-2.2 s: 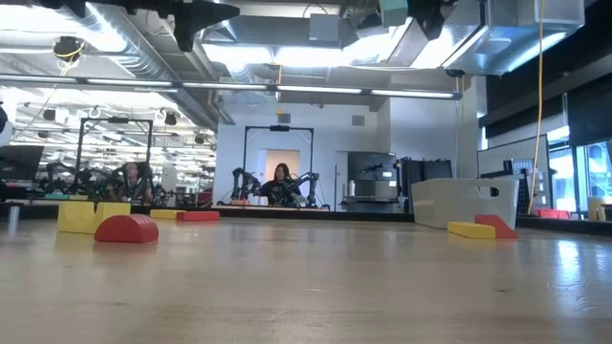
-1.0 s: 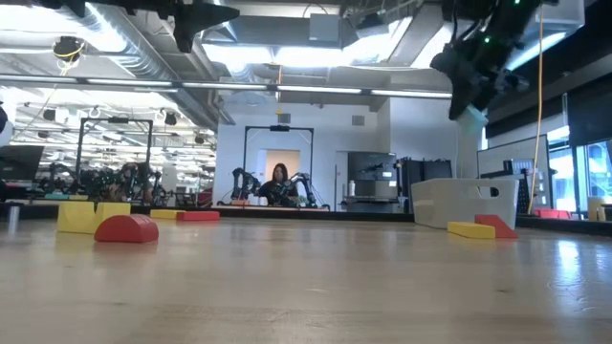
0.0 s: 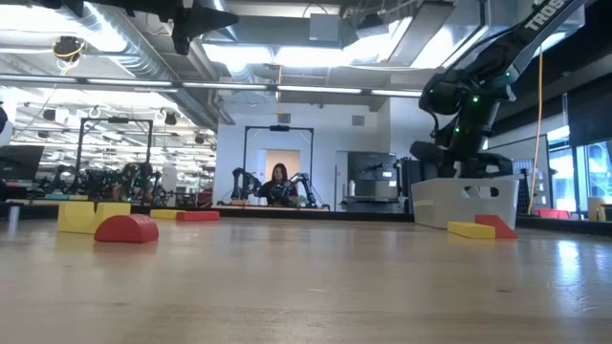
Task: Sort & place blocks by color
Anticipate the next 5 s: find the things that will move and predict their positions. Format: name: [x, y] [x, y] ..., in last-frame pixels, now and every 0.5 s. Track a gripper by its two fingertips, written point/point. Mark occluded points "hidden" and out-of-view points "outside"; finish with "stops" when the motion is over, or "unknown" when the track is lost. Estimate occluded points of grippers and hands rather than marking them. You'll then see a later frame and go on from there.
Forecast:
robot's right gripper: [442, 198]/[454, 199] [427, 189]/[439, 192] [432, 204]/[444, 206] [438, 203]/[450, 205] [451, 210]/[464, 210] [445, 209]/[468, 210] [423, 151]/[441, 161] [386, 29]/[388, 58] outside/[380, 19] outside outside

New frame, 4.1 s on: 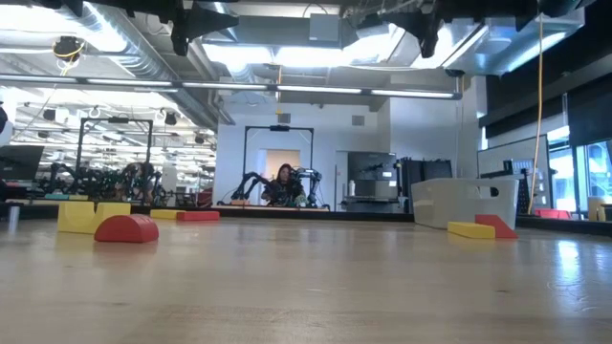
yellow arch block: [94, 218] [94, 218] [94, 218] [94, 218] [94, 218] [94, 218] [94, 218] [94, 218] [94, 218] [94, 218] [102, 206]
robot's left gripper: [238, 20]/outside [238, 20]/outside [238, 20]/outside [238, 20]/outside [238, 19]/outside [234, 28]/[233, 5] [179, 115]/[187, 96] [84, 182]/[102, 175] [72, 208]/[93, 205] [71, 216]/[92, 213] [85, 213]/[87, 213]
robot's right gripper: outside/[380, 15] outside outside outside outside outside outside outside outside/[380, 2] stops

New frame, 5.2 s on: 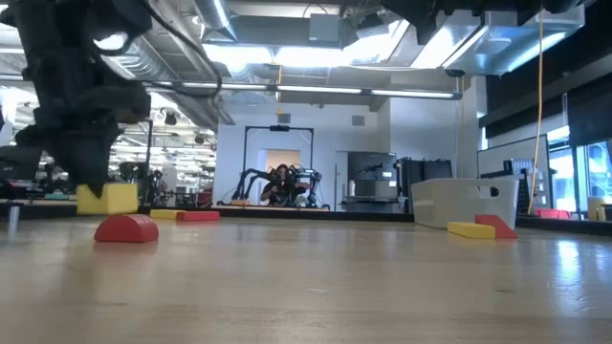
yellow arch block: [107, 199] [155, 133] [203, 68] [216, 54] [224, 44] [247, 41] [274, 40] [274, 44] [277, 43] [311, 42] [344, 42]
robot's left gripper: [102, 195]/[103, 194] [178, 92]/[179, 90] [202, 66]/[203, 64] [208, 67]/[209, 64] [214, 57]/[215, 55] [248, 53]/[249, 50] [265, 59]/[266, 56] [267, 61]/[268, 59] [270, 61]/[271, 57] [244, 58]/[249, 41] [207, 24]/[207, 6]
robot's right gripper: outside/[380, 2] outside/[379, 2] outside/[379, 1] outside/[379, 1] outside outside/[319, 18] [281, 19]/[283, 37] [265, 26]/[268, 41] [268, 20]/[270, 29] [328, 44]/[327, 51] [375, 45]/[373, 56]

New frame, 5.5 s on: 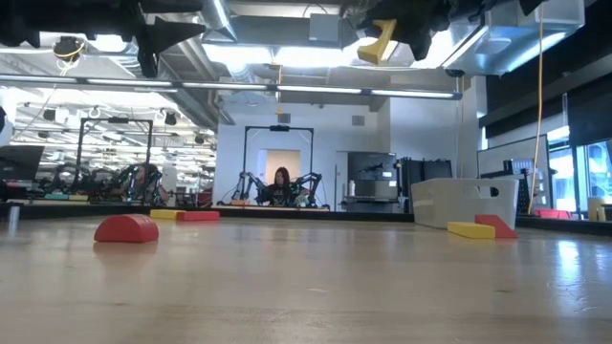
robot's right gripper: [367, 19]/[365, 33] [366, 18]/[365, 32] [366, 18]/[365, 32] [366, 18]/[365, 32] [367, 16]/[365, 31] outside outside outside outside outside outside

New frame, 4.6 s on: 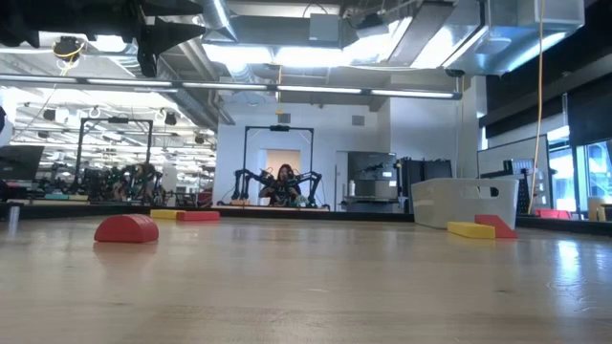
robot's right gripper: outside outside/[555, 29] [406, 2]/[409, 36] [351, 13]/[356, 44] [340, 7]/[345, 39] [340, 7]/[345, 39] [340, 7]/[345, 39] [340, 6]/[345, 38] outside/[343, 33] stops

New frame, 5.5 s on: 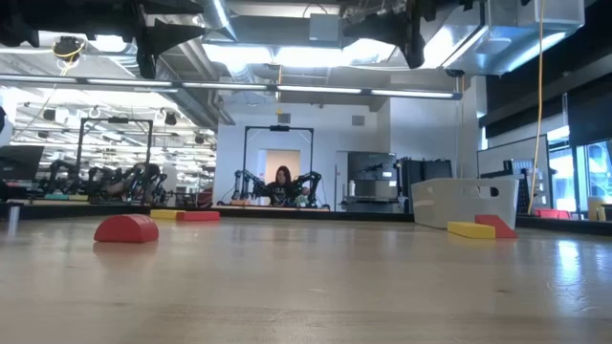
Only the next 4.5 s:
red rectangular block: [198, 216] [198, 216] [198, 216] [198, 216] [198, 216] [198, 216] [203, 207] [208, 198] [232, 109] [218, 69]
robot's left gripper: [205, 28]/[204, 10] [205, 20]/[203, 1] [205, 36]/[206, 21] [180, 91]/[189, 79] [189, 161]/[204, 159] [196, 195]/[213, 197] [190, 215]/[206, 217] [192, 217]/[198, 218] [230, 117]/[234, 112] [214, 61]/[216, 52]

